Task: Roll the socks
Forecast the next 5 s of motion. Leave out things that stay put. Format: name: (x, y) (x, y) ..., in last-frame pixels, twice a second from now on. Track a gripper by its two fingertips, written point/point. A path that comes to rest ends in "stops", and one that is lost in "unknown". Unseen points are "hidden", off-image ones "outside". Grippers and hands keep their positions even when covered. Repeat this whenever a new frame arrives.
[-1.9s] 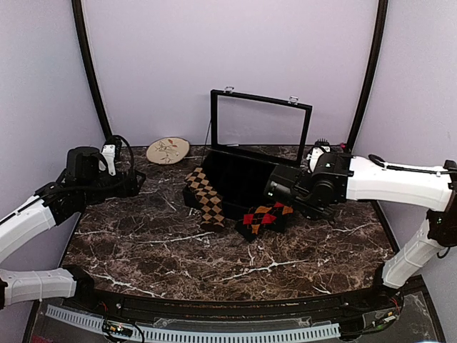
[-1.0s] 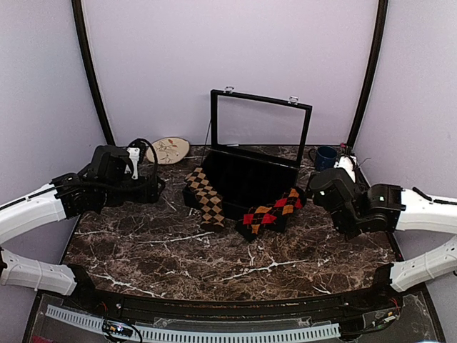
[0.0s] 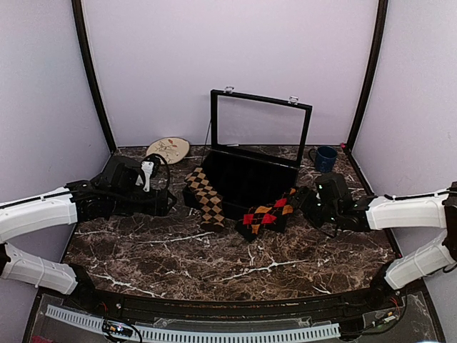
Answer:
red, orange and black argyle sock: (270, 213) (270, 213) (270, 213) (270, 213) (270, 212) (270, 212) (266, 208) (231, 199) (160, 219) (176, 244) (192, 246)
robot's left gripper: (158, 197)/(176, 200) (158, 196)/(177, 199) (158, 192)/(177, 196) (157, 192)/(175, 197) (156, 191)/(174, 196) (154, 189)/(173, 194) (145, 186)/(164, 189) (122, 183)/(141, 179) (87, 187)/(105, 178) (81, 195)/(99, 186) (101, 201)/(120, 196)
robot's right gripper: (288, 197)/(304, 212) (289, 197)/(302, 213) (290, 196)/(300, 212) (291, 196)/(297, 210) (294, 197)/(297, 206) (298, 197)/(298, 197) (284, 177)/(284, 177) (224, 176)/(224, 176) (157, 191)/(157, 191) (175, 226)/(175, 226) (202, 214)/(202, 214)

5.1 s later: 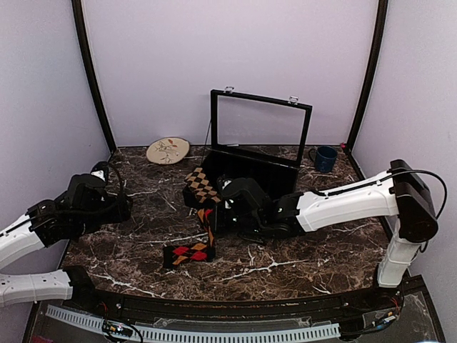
red, orange and black argyle sock: (196, 247) (200, 251) (200, 257) (196, 257) stops
robot's left gripper: (114, 204)/(133, 201) (127, 207)/(146, 206) (130, 208)/(148, 207) (131, 209)/(149, 208) (131, 209)/(149, 208) (135, 210)/(153, 210) (152, 225)/(166, 226) (164, 247)/(176, 246) (169, 258)/(180, 257) (170, 261)/(180, 260) (176, 260)/(181, 259)
robot's right gripper: (209, 216)/(209, 216) (210, 237)/(210, 237) (200, 252)/(200, 251) (186, 247)/(187, 247) (190, 260)/(191, 259) (185, 270)/(197, 258) (191, 254)/(209, 239) (209, 254)/(228, 244) stops

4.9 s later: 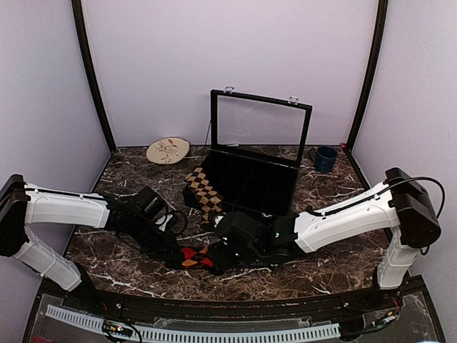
robot's left gripper: (175, 259)/(182, 258) (178, 260)/(179, 260) (186, 244)/(186, 243) (179, 246)/(179, 246) (176, 250)/(176, 250) (174, 252)/(174, 253) (172, 255)/(173, 256) (170, 257)/(171, 257) (171, 255)/(173, 255) (163, 242)/(175, 245) (174, 236)/(178, 237)
robot's right gripper: (207, 254)/(225, 246) (209, 254)/(226, 246) (210, 254)/(227, 246) (211, 252)/(225, 246) (207, 249)/(209, 249) (197, 248)/(199, 247) (202, 257)/(203, 257) (204, 257)/(205, 257) (204, 258)/(205, 257) (203, 256)/(205, 256) (203, 254)/(205, 253)

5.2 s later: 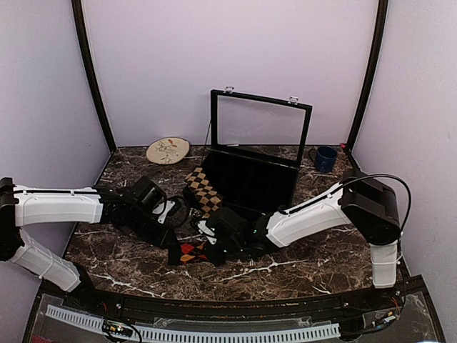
robot's left gripper: (174, 243)/(178, 245) (180, 244)/(184, 245) (183, 248)/(186, 249) (181, 252)/(184, 253) (181, 253)/(185, 253) (182, 253)/(185, 253) (182, 254)/(185, 254) (181, 255)/(183, 256) (181, 256)/(183, 256) (178, 258)/(181, 258) (178, 259)/(182, 259)
robot's right gripper: (203, 251)/(206, 249) (202, 245)/(211, 237) (208, 245)/(222, 241) (214, 248)/(228, 251) (212, 251)/(224, 256) (212, 253)/(223, 259) (210, 255)/(217, 260) (215, 255)/(220, 259) (217, 258)/(218, 258) (209, 244)/(210, 244) (222, 254)/(223, 253)

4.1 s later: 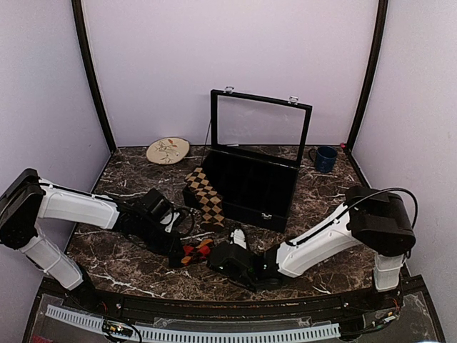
red, orange and black argyle sock: (192, 253) (193, 255) (194, 258) (196, 260) (192, 261) stops
robot's left gripper: (181, 256)/(183, 256) (178, 258)/(181, 259) (177, 258)/(184, 258) (184, 247)/(192, 246) (192, 250)/(198, 249) (197, 251)/(203, 249) (200, 243)/(211, 240) (200, 248)/(212, 246) (198, 248)/(211, 247) (200, 253)/(212, 251) (209, 253)/(209, 253)
robot's right gripper: (211, 254)/(212, 254) (216, 248)/(216, 248) (224, 252)/(224, 252) (221, 248)/(222, 248) (216, 255)/(217, 255) (213, 254)/(214, 254) stops

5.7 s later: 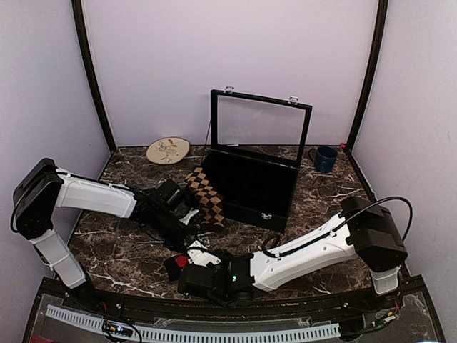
red, orange and black argyle sock: (184, 264) (181, 264) (181, 264) (178, 263) (177, 263) (177, 262) (176, 262) (175, 261) (173, 260) (173, 259) (176, 253)
robot's left gripper: (202, 254)/(202, 254) (199, 251)/(200, 251) (194, 251)/(195, 251) (191, 247)/(191, 247) (190, 247)/(190, 247) (191, 246)/(191, 246) (190, 247)/(190, 247) (189, 246)/(190, 246) (189, 246)/(189, 246) (181, 243)/(189, 244) (179, 239)/(186, 240)
robot's right gripper: (207, 260)/(216, 252) (205, 256)/(221, 248) (217, 260)/(235, 256) (206, 248)/(224, 252) (199, 250)/(214, 256) (189, 248)/(203, 256) (192, 249)/(201, 255) (192, 251)/(198, 254) (195, 253)/(195, 253) (193, 251)/(193, 251) (193, 242)/(194, 242)

